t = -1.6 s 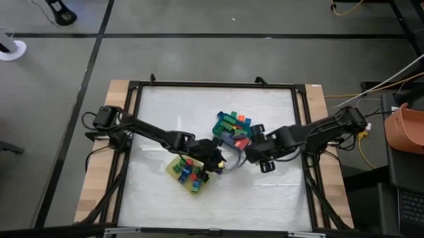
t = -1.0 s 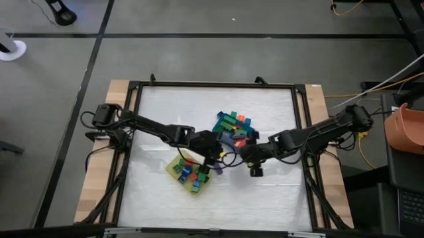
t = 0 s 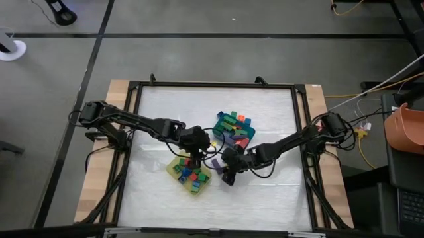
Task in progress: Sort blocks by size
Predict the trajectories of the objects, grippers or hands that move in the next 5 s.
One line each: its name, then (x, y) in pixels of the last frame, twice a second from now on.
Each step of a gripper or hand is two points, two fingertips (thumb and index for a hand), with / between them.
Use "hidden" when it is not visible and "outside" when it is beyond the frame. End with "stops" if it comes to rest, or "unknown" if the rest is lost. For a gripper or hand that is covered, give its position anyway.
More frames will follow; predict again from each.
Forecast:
long purple block: (217, 167) (216, 166) (216, 166) (216, 166) (216, 167) (209, 175) (201, 174) (194, 172) (192, 172) stops
robot's left gripper: (207, 150)/(207, 156) (207, 150)/(207, 156) (207, 150)/(207, 156) (207, 150)/(207, 156) (206, 150)/(206, 156) (193, 145)/(193, 150) (182, 144)/(184, 149) (180, 144)/(182, 150) (187, 149)/(190, 154) (187, 171)/(191, 174) (189, 168)/(194, 170)
robot's right gripper: (219, 170)/(223, 163) (216, 170)/(220, 162) (215, 172)/(219, 165) (216, 171)/(220, 164) (218, 168)/(219, 164) (209, 177)/(209, 172) (201, 176)/(201, 171) (201, 177)/(200, 167) (204, 167)/(203, 156) (221, 138)/(222, 127) (223, 137)/(223, 126)

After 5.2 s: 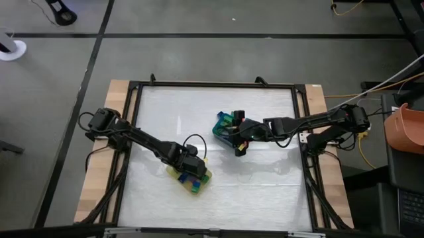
long purple block: (191, 175) (191, 175) hidden hidden (226, 136) (237, 134) (239, 134) stops
robot's left gripper: (191, 169)/(195, 171) (193, 169)/(197, 172) (196, 171)/(200, 175) (197, 171)/(199, 174) (222, 144)/(223, 148) (229, 119)/(231, 125) (217, 93)/(219, 100) (203, 73)/(207, 79) (204, 76)/(208, 83) stops
robot's right gripper: (224, 137)/(223, 127) (226, 138)/(225, 128) (227, 138)/(226, 128) (227, 135)/(227, 125) (236, 119)/(237, 108) (241, 98)/(245, 89) (247, 93)/(250, 84) (249, 101)/(251, 94) (253, 120)/(255, 113) (249, 124)/(251, 117) (248, 125)/(250, 118)

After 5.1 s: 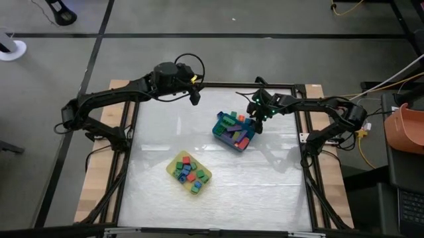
teal-blue cube: (248, 122) (248, 122) (247, 119) (232, 126) (213, 135) (199, 163) (194, 177) stops
robot's left gripper: (203, 77)/(207, 83) (203, 78)/(207, 84) (203, 78)/(207, 84) (203, 78)/(207, 84) (203, 78)/(207, 84) (203, 79)/(207, 85) (201, 82)/(205, 89) (201, 94)/(203, 101) (214, 107)/(214, 114) (219, 107)/(219, 113) (218, 108)/(219, 114)
robot's right gripper: (248, 125)/(249, 118) (246, 125)/(248, 118) (244, 123)/(246, 119) (236, 111)/(237, 107) (211, 139)/(211, 133) (198, 167)/(197, 161) (194, 175)/(191, 168) (206, 149)/(205, 141) (225, 111)/(227, 103) (232, 106)/(235, 98) (232, 104)/(236, 96)

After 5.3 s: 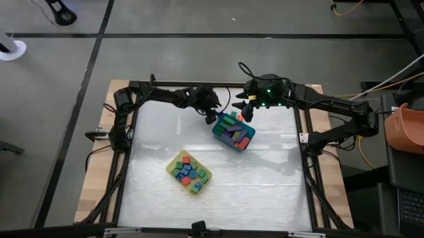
robot's left gripper: (218, 108)/(219, 114) (217, 109)/(219, 115) (217, 110)/(219, 116) (218, 109)/(221, 115) (221, 106)/(224, 111) (218, 111)/(221, 116) (215, 112)/(218, 117) (218, 110)/(220, 114) (215, 105)/(216, 107) (186, 132)/(186, 134) (181, 156)/(180, 159)

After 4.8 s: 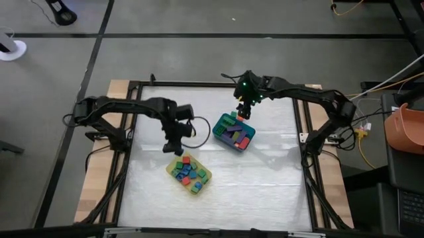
green cube: (234, 114) (234, 114) (234, 114) (234, 114) (234, 114) hidden hidden hidden hidden (204, 121) (195, 165)
hand on the right: outside outside (255, 237)/(253, 232) (252, 237)/(246, 231) (250, 237)/(244, 231) (249, 236)/(242, 229) (249, 236)/(243, 229) (250, 236)/(244, 226) (250, 235)/(244, 222) outside outside
robot's left gripper: (180, 150)/(179, 153) (181, 159)/(178, 165) (181, 155)/(180, 162) (185, 148)/(186, 154) (185, 148)/(186, 154) (189, 147)/(191, 153) (189, 147)/(191, 153) (189, 141)/(191, 146) (187, 121)/(187, 127) (183, 105)/(183, 112) (183, 104)/(184, 110)
robot's right gripper: (237, 108)/(239, 101) (237, 111)/(238, 103) (237, 109)/(234, 101) (237, 114)/(233, 107) (237, 117)/(232, 111) (236, 118)/(230, 112) (236, 117)/(232, 112) (239, 111)/(235, 107) (232, 95)/(230, 90) (206, 124)/(203, 117) (195, 168)/(193, 163)

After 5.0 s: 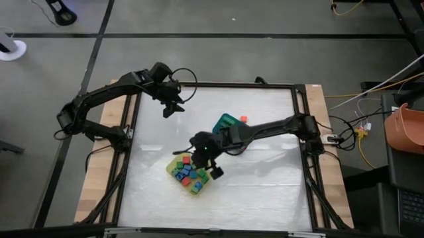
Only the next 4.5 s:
green cube: (195, 165) (197, 164) hidden hidden (207, 153) (207, 153) hidden hidden hidden hidden
robot's right gripper: (195, 168)/(193, 163) (193, 162)/(191, 158) (198, 161)/(198, 153) (203, 146)/(203, 137) (208, 148)/(206, 139) (206, 156)/(204, 148) (205, 157)/(203, 149) (207, 157)/(205, 149) (208, 156)/(207, 149) (208, 153)/(206, 149)

